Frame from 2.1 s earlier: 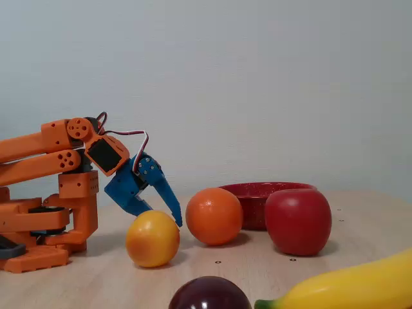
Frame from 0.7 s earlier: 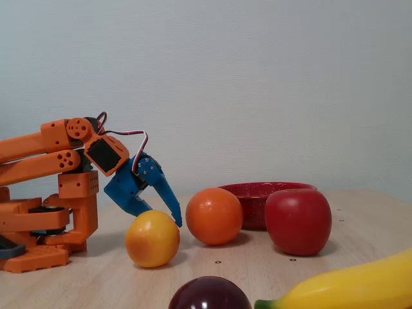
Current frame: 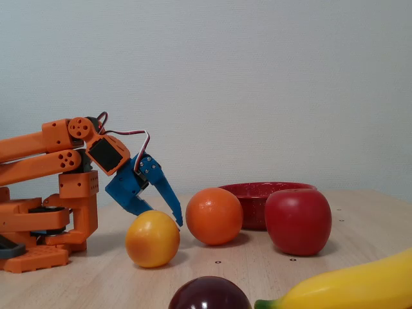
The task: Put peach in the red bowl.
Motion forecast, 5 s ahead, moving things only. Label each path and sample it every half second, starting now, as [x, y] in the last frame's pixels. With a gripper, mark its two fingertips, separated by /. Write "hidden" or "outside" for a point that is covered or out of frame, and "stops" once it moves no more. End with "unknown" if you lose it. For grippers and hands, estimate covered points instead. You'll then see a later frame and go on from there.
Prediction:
gripper: [178, 232]/[178, 232] [179, 220]/[179, 220] [182, 199]/[182, 199] [179, 183]/[179, 183] [164, 175]/[164, 175] [131, 177]/[137, 175] [117, 186]/[142, 184] [111, 197]/[150, 198] [104, 202]/[152, 202] [103, 214]/[151, 212] [110, 217]/[162, 208]

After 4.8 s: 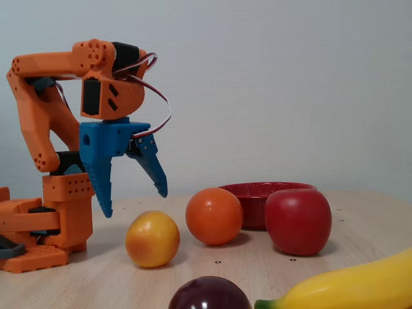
yellow-orange peach: [153, 239] [153, 239] [153, 239] [153, 239] [153, 239] [153, 239] [153, 239] [151, 239] [151, 239] [151, 226] [160, 206]
gripper: [107, 214]/[159, 208] [111, 228]/[161, 216] [113, 235]/[164, 221] [115, 247]/[165, 231] [122, 254]/[169, 237] [128, 259]/[173, 241] [130, 262]/[175, 244] [132, 264]/[170, 248] [132, 265]/[169, 248] [126, 252]/[164, 238] [134, 226]/[177, 216]

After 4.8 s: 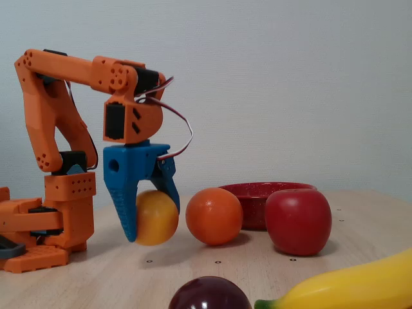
yellow-orange peach: [152, 218] [172, 189] [194, 162] [225, 140] [253, 136] [260, 155] [265, 174] [262, 192] [263, 198] [266, 195] [265, 200]
gripper: [132, 239]/[172, 227] [136, 214]/[180, 205] [169, 185]/[214, 177] [212, 157]/[249, 145] [245, 153]/[272, 134] [254, 170]/[275, 151] [259, 194]/[279, 177] [260, 212]/[278, 197] [259, 218]/[275, 203] [259, 209]/[275, 195] [258, 202]/[275, 187]

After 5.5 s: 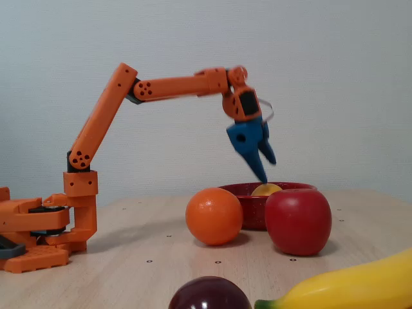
gripper: [264, 183]/[275, 170] [267, 167]/[268, 166] [253, 140]/[253, 140] [218, 145]/[218, 145] [180, 155]/[180, 155] [155, 174]/[155, 174] [152, 193]/[152, 193] [159, 216]/[159, 216] [164, 244]/[164, 244] [172, 247]/[172, 247] [172, 247]/[172, 247]

